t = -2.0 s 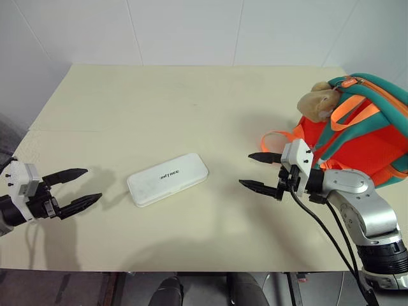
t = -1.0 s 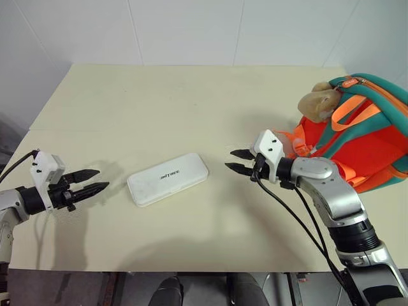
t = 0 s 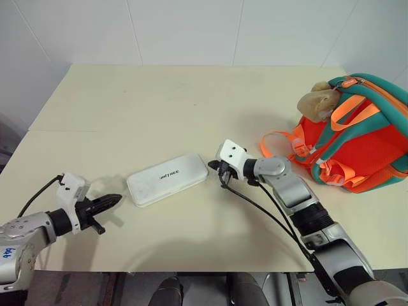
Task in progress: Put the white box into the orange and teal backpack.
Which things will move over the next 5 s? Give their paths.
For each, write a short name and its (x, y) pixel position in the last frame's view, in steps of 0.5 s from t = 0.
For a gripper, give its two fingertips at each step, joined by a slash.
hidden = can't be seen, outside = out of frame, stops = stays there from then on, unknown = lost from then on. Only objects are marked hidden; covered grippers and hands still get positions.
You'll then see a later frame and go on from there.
white box: (168, 180) (168, 180) (173, 181) (181, 188) (194, 196) (201, 200) (203, 202) (203, 206) stops
orange and teal backpack: (361, 134) (361, 134) (361, 134) (362, 135) (366, 138) (367, 139) (367, 139) (365, 137) stops
tan plush zipper charm: (318, 104) (318, 104) (319, 104) (320, 104) (326, 107) stops
left gripper: (120, 196)/(122, 197) (128, 195)/(130, 197) (135, 193)/(136, 194) (140, 192)/(142, 194) (152, 196)/(153, 199) (158, 202)/(159, 205) (160, 204)/(161, 207) (153, 194)/(160, 209) (127, 185)/(141, 201) (137, 188)/(149, 201) (146, 194)/(157, 204)
right gripper: (208, 163)/(208, 164) (206, 164)/(205, 166) (212, 169)/(211, 171) (222, 186)/(222, 188) (236, 196)/(235, 197) (243, 198)/(242, 200) (245, 200)/(245, 202) (245, 191)/(244, 210) (250, 182)/(245, 204) (251, 183)/(247, 206) (249, 184)/(246, 208)

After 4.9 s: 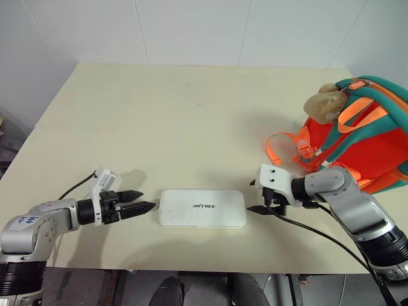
white box: (203, 208) (201, 210) (200, 212) (198, 214) (194, 215) (196, 214) (196, 213) (196, 210) (195, 208) (195, 205) (197, 203)
tan plush zipper charm: (325, 105) (326, 105) (326, 106) (324, 105) (317, 103) (320, 104) (323, 105) stops
left gripper: (143, 194)/(156, 204) (154, 195)/(165, 204) (165, 196)/(175, 203) (169, 195)/(179, 200) (141, 203)/(151, 207) (148, 216)/(156, 219) (156, 215)/(167, 216) (160, 211)/(171, 211) (161, 208)/(171, 209) (160, 204)/(170, 205) (162, 200)/(170, 200)
right gripper: (249, 184)/(246, 208) (246, 184)/(244, 208) (243, 183)/(242, 207) (241, 183)/(239, 207) stops

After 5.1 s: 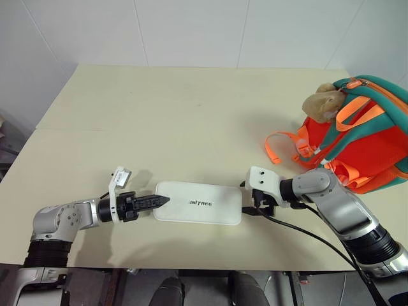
white box: (198, 203) (192, 191) (180, 175) (187, 158) (195, 158) (193, 161) (188, 165) (178, 165) (163, 160) (148, 155) (143, 145)
orange and teal backpack: (364, 135) (363, 135) (364, 135) (367, 136) (363, 133) (363, 132) (362, 130) (346, 133) (310, 142) (275, 152) (268, 169)
tan plush zipper charm: (323, 105) (322, 104) (323, 104) (328, 105) (321, 104) (322, 103) (320, 101) (301, 107) (259, 128) (216, 149) (216, 173)
left gripper: (163, 200)/(170, 199) (157, 189)/(164, 187) (148, 177)/(153, 174) (155, 162)/(160, 159) (161, 161)/(166, 158) (160, 163)/(165, 161) (155, 167)/(160, 165) (146, 167)/(151, 165) (131, 162)/(136, 160) (117, 157)/(121, 154) (108, 145)/(113, 143)
right gripper: (240, 185)/(238, 209) (242, 182)/(239, 206) (250, 171)/(242, 194) (286, 156)/(264, 172) (347, 150)/(317, 159) (342, 137)/(314, 141) (329, 128)/(308, 129) (307, 135)/(296, 138) (268, 158)/(260, 163) (228, 180)/(223, 189) (238, 213)/(235, 221)

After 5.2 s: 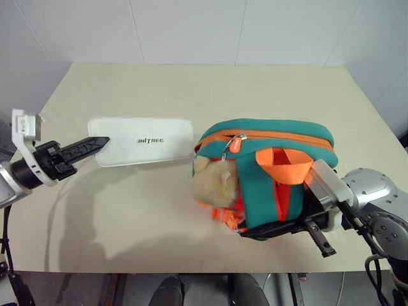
white box: (141, 142) (121, 123) (122, 116) (144, 125) (169, 138) (205, 147) (235, 150) hidden hidden hidden hidden
orange and teal backpack: (265, 175) (263, 171) (261, 166) (260, 164) (259, 164) (258, 162) (257, 160) (255, 159) (252, 158) (250, 157) (246, 157)
tan plush zipper charm: (215, 182) (219, 181) (218, 175) (218, 175) (217, 181) (213, 180) (210, 171) (207, 168) (203, 167) (199, 166) (197, 165)
left gripper: (105, 140)/(110, 138) (75, 118)/(85, 125) (66, 109)/(80, 121) (85, 118)/(101, 133) (118, 126)/(131, 144) (165, 130)/(172, 151) (212, 136)/(214, 155) (219, 129)/(221, 151) (194, 104)/(200, 138) (178, 91)/(189, 135) (193, 127)/(205, 170)
right gripper: (242, 226)/(240, 235) (246, 220)/(245, 226) (244, 211)/(242, 216) (240, 207)/(238, 212) (238, 205)/(236, 210) (235, 204)/(234, 209) (233, 202)/(231, 207) (231, 201)/(229, 206) (230, 200)/(228, 205) (227, 200)/(226, 204) (223, 199)/(221, 203)

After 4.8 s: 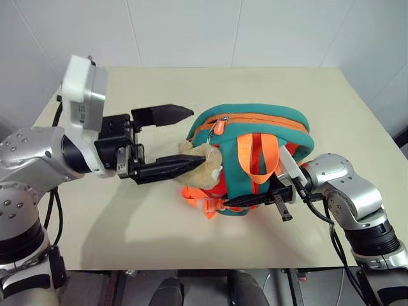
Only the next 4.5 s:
orange and teal backpack: (248, 157) (244, 156) (242, 157) (240, 158) (238, 159) (230, 157) (227, 156) (229, 155) (232, 154) (235, 153)
tan plush zipper charm: (198, 165) (196, 165) (200, 164) (183, 152) (160, 136) (139, 144) (140, 163) (150, 169) (157, 170) (164, 170)
left gripper: (194, 113)/(207, 159) (191, 147)/(203, 187) (204, 151)/(214, 170) (182, 141)/(190, 154) (154, 126)/(162, 138) (134, 135)/(141, 146) (137, 154)/(142, 164) (145, 157)/(150, 170) (149, 149)/(156, 168) (154, 142)/(161, 167)
right gripper: (225, 200)/(223, 204) (219, 197)/(217, 201) (219, 196)/(217, 201) (220, 197)/(218, 202) (222, 199)/(220, 203) (222, 198)/(220, 203) (222, 198)/(221, 202) (226, 192)/(222, 202) (232, 184)/(225, 202) (237, 175)/(227, 201)

